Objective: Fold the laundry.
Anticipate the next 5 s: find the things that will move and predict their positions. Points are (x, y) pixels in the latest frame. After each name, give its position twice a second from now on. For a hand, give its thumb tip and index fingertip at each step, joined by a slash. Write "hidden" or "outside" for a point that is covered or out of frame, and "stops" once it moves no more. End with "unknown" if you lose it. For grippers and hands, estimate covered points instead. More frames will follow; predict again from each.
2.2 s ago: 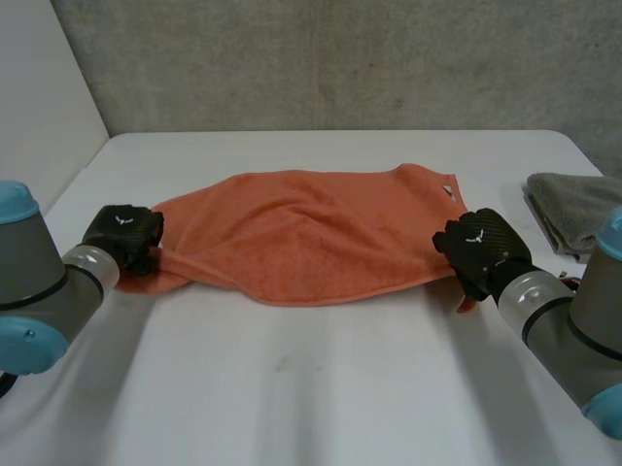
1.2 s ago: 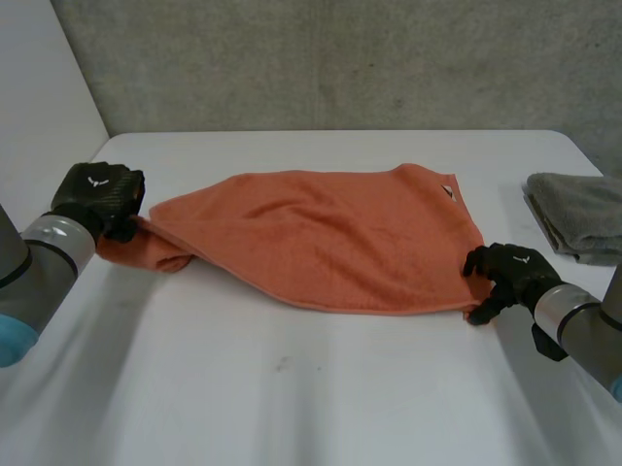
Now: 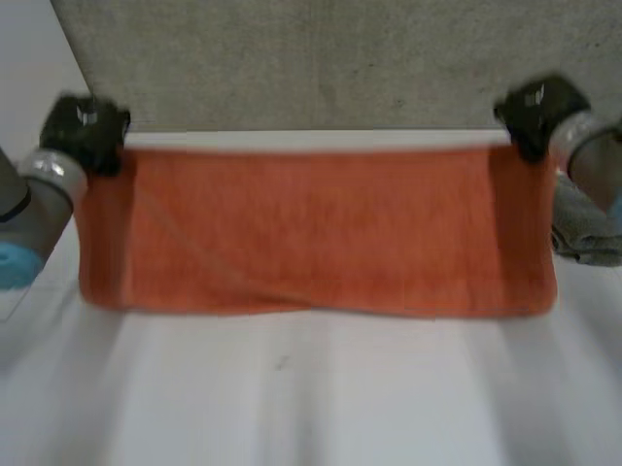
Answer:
orange towel: (316, 231) (307, 216) (304, 226) (311, 274) (313, 268) (316, 262) (329, 263) (351, 269) (372, 274) (359, 277) (324, 277)
left robot hand: (115, 169)/(123, 143) (124, 210)/(133, 183) (121, 265)/(133, 236) (98, 342)/(120, 311) (121, 290)/(142, 244) (144, 239)/(164, 178) (153, 229)/(171, 158) (151, 247)/(167, 169) (150, 265)/(163, 180) (169, 269)/(186, 181) (202, 265)/(227, 176)
right robot hand: (529, 155)/(509, 135) (493, 212)/(473, 187) (488, 272)/(467, 245) (530, 337)/(504, 311) (514, 277)/(491, 235) (498, 217)/(478, 159) (514, 196)/(494, 139) (550, 200)/(530, 156) (586, 204)/(567, 172) (529, 237)/(506, 195) (409, 290)/(380, 224)

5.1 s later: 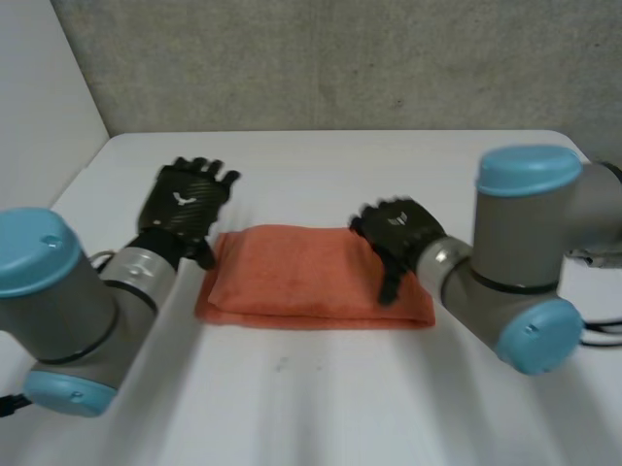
orange towel: (317, 277) (322, 279) (335, 286) (325, 288) (314, 290) (308, 291) (308, 291) (308, 291) (309, 288) (406, 213) (527, 121)
left robot hand: (209, 264)/(235, 175) (232, 272)/(259, 185) (209, 266)/(229, 176) (251, 292)/(271, 207) (293, 317)/(312, 238) (258, 328)/(276, 249) (271, 238)/(305, 133) (276, 227)/(314, 119) (276, 230)/(315, 123) (276, 235)/(314, 129) (275, 240)/(313, 136)
right robot hand: (385, 300)/(355, 229) (410, 306)/(391, 269) (393, 271)/(357, 222) (380, 280)/(351, 217) (366, 288)/(345, 213) (358, 316)/(334, 245) (370, 315)/(344, 230) (338, 349)/(308, 270) (327, 339)/(300, 276) (420, 247)/(399, 198) (536, 139)/(522, 102)

